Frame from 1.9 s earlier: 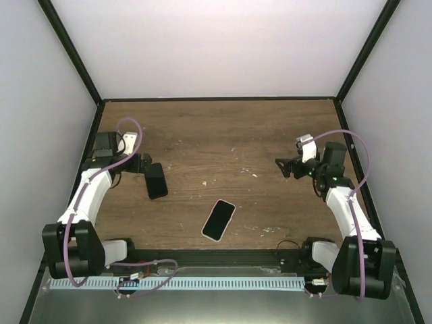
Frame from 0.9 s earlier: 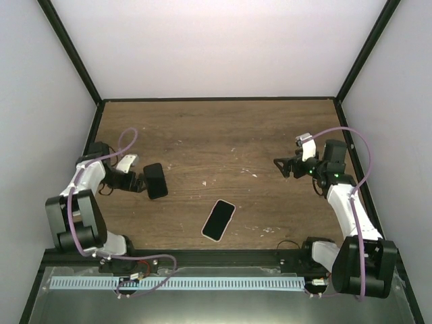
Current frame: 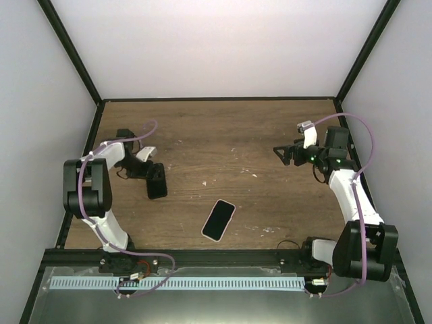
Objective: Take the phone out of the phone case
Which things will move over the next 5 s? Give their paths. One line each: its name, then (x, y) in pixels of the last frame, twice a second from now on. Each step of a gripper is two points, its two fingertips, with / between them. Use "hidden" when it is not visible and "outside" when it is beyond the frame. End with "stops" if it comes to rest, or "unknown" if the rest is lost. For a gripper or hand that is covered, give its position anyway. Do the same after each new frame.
black phone: (156, 181) (163, 188) (162, 189) (161, 187) (167, 184) (175, 167) (185, 155) (190, 152) (197, 153) (207, 154) (212, 160)
black phone case: (156, 181) (163, 188) (162, 189) (161, 187) (167, 184) (175, 167) (185, 155) (190, 152) (197, 153) (207, 154) (212, 160)
robot's left gripper: (145, 177)/(163, 178) (163, 176)/(179, 183) (152, 182)/(165, 197) (149, 180)/(157, 199) (159, 180)/(165, 194) (165, 167)/(176, 179) (174, 156)/(188, 167) (183, 154)/(196, 166) (179, 150)/(196, 167) (181, 150)/(199, 167) (182, 158)/(192, 179)
robot's right gripper: (275, 149)/(294, 142) (271, 146)/(288, 139) (259, 141)/(273, 133) (256, 143)/(269, 135) (238, 144)/(251, 143) (223, 141)/(235, 145) (198, 145)/(206, 149) (196, 147)/(200, 148) (199, 148)/(200, 149) (213, 146)/(214, 146) (222, 151)/(222, 150)

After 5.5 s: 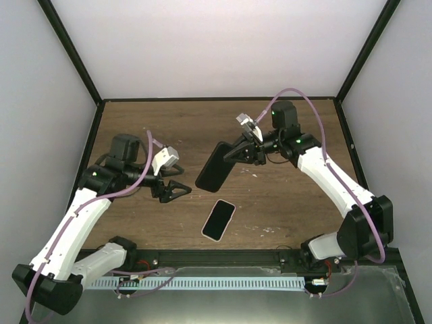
black phone: (216, 167) (216, 168) (216, 168) (214, 168) (212, 167) (210, 164) (210, 159) (211, 156) (216, 161) stops
black phone case: (216, 167) (216, 168) (216, 168) (214, 168) (212, 167) (210, 164) (210, 159) (211, 156) (216, 161) stops
robot's left gripper: (184, 172)/(191, 191) (188, 171)/(194, 188) (188, 172)/(195, 186) (186, 169)/(195, 181) (179, 168)/(187, 185) (189, 178)/(191, 196) (191, 169)/(193, 184) (189, 166)/(193, 178) (181, 170)/(190, 177) (183, 167)/(187, 180) (189, 166)/(191, 178)
robot's right gripper: (225, 158)/(224, 156) (223, 160)/(222, 158) (223, 160)/(222, 158) (222, 157)/(222, 155) (220, 158)/(219, 157) (218, 151)/(217, 151) (217, 147)/(216, 146) (218, 144)/(217, 143) (222, 153)/(221, 152) (226, 148)/(224, 147) (224, 149)/(223, 148)

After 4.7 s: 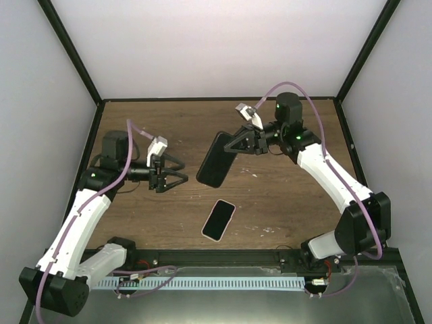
black phone: (217, 159) (215, 161) (214, 160) (213, 158) (213, 160) (209, 164) (206, 165) (202, 163) (196, 157) (184, 145) (180, 142)
black phone case: (217, 159) (215, 161) (214, 160) (213, 158) (213, 160) (209, 164) (206, 165) (202, 163) (196, 157) (184, 145) (180, 142)
robot's left gripper: (185, 166)/(188, 179) (191, 167)/(193, 178) (190, 166)/(193, 175) (189, 165)/(192, 172) (193, 167)/(195, 174) (199, 170)/(200, 175) (202, 175)/(203, 178) (197, 173)/(197, 174) (194, 161)/(194, 161) (179, 148)/(180, 147) (178, 147)/(178, 146)
robot's right gripper: (226, 149)/(224, 147) (222, 150)/(221, 149) (220, 150)/(219, 149) (219, 148)/(218, 147) (219, 150)/(218, 149) (215, 156)/(214, 155) (210, 164)/(209, 163) (206, 162)/(205, 160) (211, 146)/(209, 140) (211, 141)/(214, 129) (195, 141)/(206, 123)

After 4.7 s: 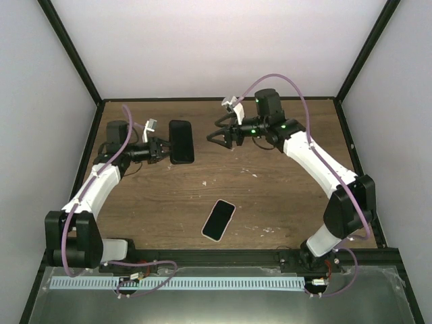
black phone: (181, 142) (180, 142) (180, 143) (180, 143) (180, 144) (179, 143) (177, 142) (177, 143) (176, 145) (180, 137) (200, 121)
black phone case: (181, 142) (180, 142) (180, 143) (180, 143) (180, 144) (179, 143) (177, 142) (176, 144) (175, 147) (171, 147) (170, 146)
robot's left gripper: (179, 148)/(179, 147) (177, 146)/(177, 146) (177, 147)/(178, 146) (177, 148)/(178, 147) (178, 149)/(178, 148) (177, 148)/(177, 147) (175, 146)/(176, 145) (173, 147)/(174, 146) (173, 151)/(174, 150) (173, 154)/(174, 153) (165, 153)/(166, 152)
robot's right gripper: (208, 138)/(215, 125) (187, 148)/(197, 127) (174, 152)/(183, 130) (174, 155)/(182, 133) (173, 160)/(180, 139) (173, 158)/(180, 139) (174, 153)/(177, 143) (174, 150)/(175, 148) (175, 152)/(175, 150) (177, 153)/(178, 151) (193, 121)/(194, 119)

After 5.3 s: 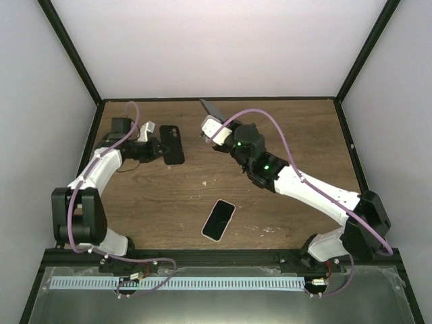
black phone: (215, 114) (220, 122) (221, 125) (219, 125) (216, 121) (199, 123) (187, 127) (184, 128) (170, 126) (172, 132) (184, 137)
black phone case: (171, 145) (191, 147) (199, 149) stops
robot's left gripper: (169, 151)/(170, 150) (192, 152)/(193, 152) (194, 155)/(197, 153) (181, 154)/(197, 146) (159, 135)/(171, 124) (166, 133)/(171, 122) (179, 132)/(181, 126) (180, 130)/(180, 129) (166, 128)/(166, 127) (165, 132)/(166, 131) (182, 140)/(182, 140)
robot's right gripper: (214, 119)/(215, 117) (225, 127)/(227, 125) (223, 131)/(224, 129) (219, 127)/(220, 125) (215, 121)/(216, 119) (194, 135)/(194, 134) (185, 142)/(185, 141) (182, 146)/(183, 143) (179, 159)/(182, 140) (197, 151)/(207, 127) (198, 147)/(202, 138)

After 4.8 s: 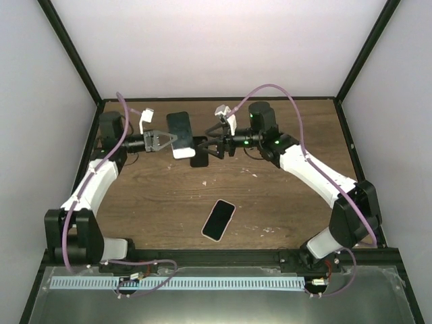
black phone: (181, 135) (189, 140) (196, 140) (210, 140) (218, 143) (219, 146) (216, 150) (214, 151) stops
robot's left gripper: (177, 137)/(177, 137) (186, 145)/(186, 145) (187, 141)/(188, 144) (173, 136)/(184, 141) (168, 137)/(181, 144) (169, 138)/(182, 144) (169, 138)/(182, 143) (168, 138)/(182, 144) (164, 138)/(179, 143) (164, 146)/(182, 159) (195, 183)/(201, 208)
robot's right gripper: (200, 146)/(206, 133) (197, 148)/(198, 145) (197, 148)/(198, 148) (218, 140)/(218, 140) (224, 146)/(225, 146) (222, 150)/(223, 150) (219, 153)/(220, 154) (212, 152)/(220, 156) (207, 149)/(223, 152) (210, 146)/(225, 145) (235, 136)/(248, 133)

